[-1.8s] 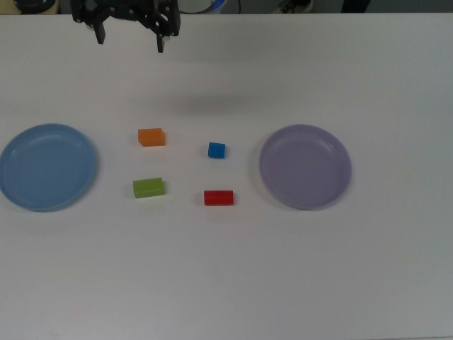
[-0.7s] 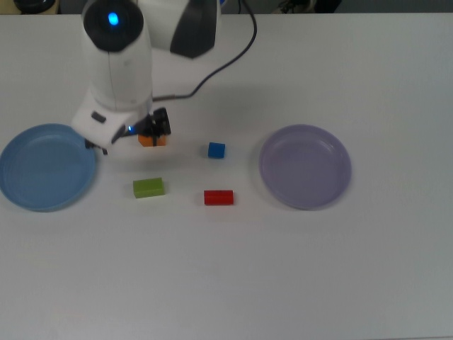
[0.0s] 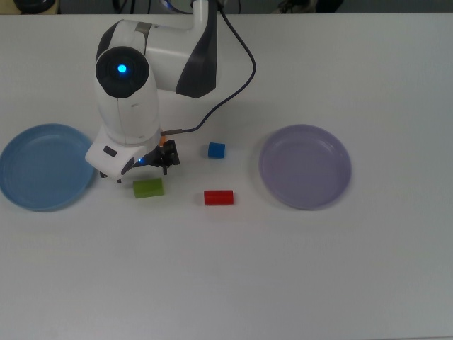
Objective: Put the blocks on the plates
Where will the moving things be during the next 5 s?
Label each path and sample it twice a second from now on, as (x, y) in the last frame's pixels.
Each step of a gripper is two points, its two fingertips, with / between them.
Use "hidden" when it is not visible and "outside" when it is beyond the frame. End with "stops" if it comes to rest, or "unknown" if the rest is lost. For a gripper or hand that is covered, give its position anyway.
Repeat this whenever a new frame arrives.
green rectangular block: (149, 188) (149, 188) (144, 191) (89, 173) (51, 162) (64, 167) stops
orange block: (151, 137) hidden (151, 137) (151, 137) (151, 137) (151, 137) (151, 137) (151, 137) (151, 137) (134, 135) (96, 141)
gripper: (121, 180)/(163, 172) (127, 187)/(165, 183) (129, 191)/(159, 188) (43, 157)/(76, 159) (35, 158)/(65, 160) (48, 165)/(84, 166) (58, 148)/(101, 148) (124, 146)/(163, 139) (135, 142)/(170, 135) (138, 140)/(160, 136) (71, 133)/(95, 132)

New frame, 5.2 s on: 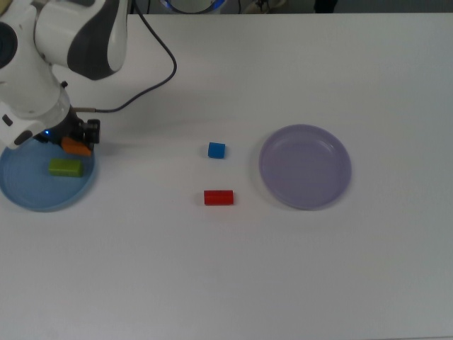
orange block: (76, 147) (70, 152) stops
red cylinder block: (219, 198) (219, 198) (219, 198) (219, 198) (219, 198) (220, 198) (221, 198) (228, 193) (280, 179) (299, 174) (298, 173)
gripper: (67, 145)/(90, 145) (59, 153)/(82, 154) (51, 154)/(93, 156) (151, 167)/(195, 166) (182, 194)/(224, 192) (205, 198)/(247, 195) (205, 201)/(241, 198) (208, 201)/(238, 199) (279, 181)/(309, 175) (285, 182)/(312, 176) (284, 175)/(314, 169)

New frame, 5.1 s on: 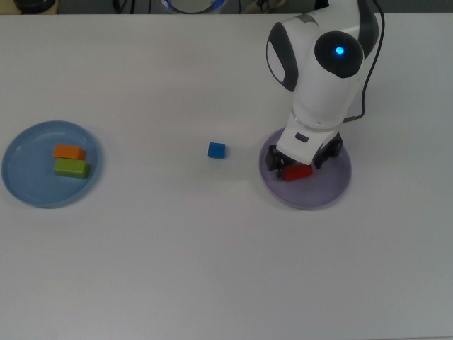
blue cube: (217, 150) (217, 150) (217, 150) (217, 150) (215, 151) (241, 148) (290, 142) (301, 146) (298, 149) stops
gripper: (281, 174)/(315, 167) (233, 144)/(275, 142) (191, 140)/(232, 139) (193, 152)/(229, 150) (203, 155)/(220, 154) (214, 155)/(231, 153) (275, 145)/(291, 142) (292, 152)/(307, 149) (284, 155)/(314, 148) (254, 156)/(294, 151) (192, 110)/(239, 114)

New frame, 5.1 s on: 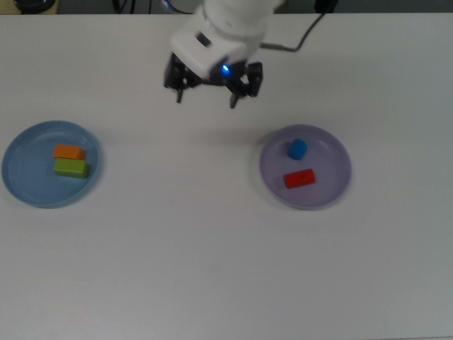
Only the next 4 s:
gripper: (180, 98)/(229, 104) (138, 49)/(192, 57) (129, 39)/(185, 46) (130, 21)/(186, 27) (124, 17)/(180, 24) (132, 24)/(188, 29) (172, 34)/(227, 34) stops

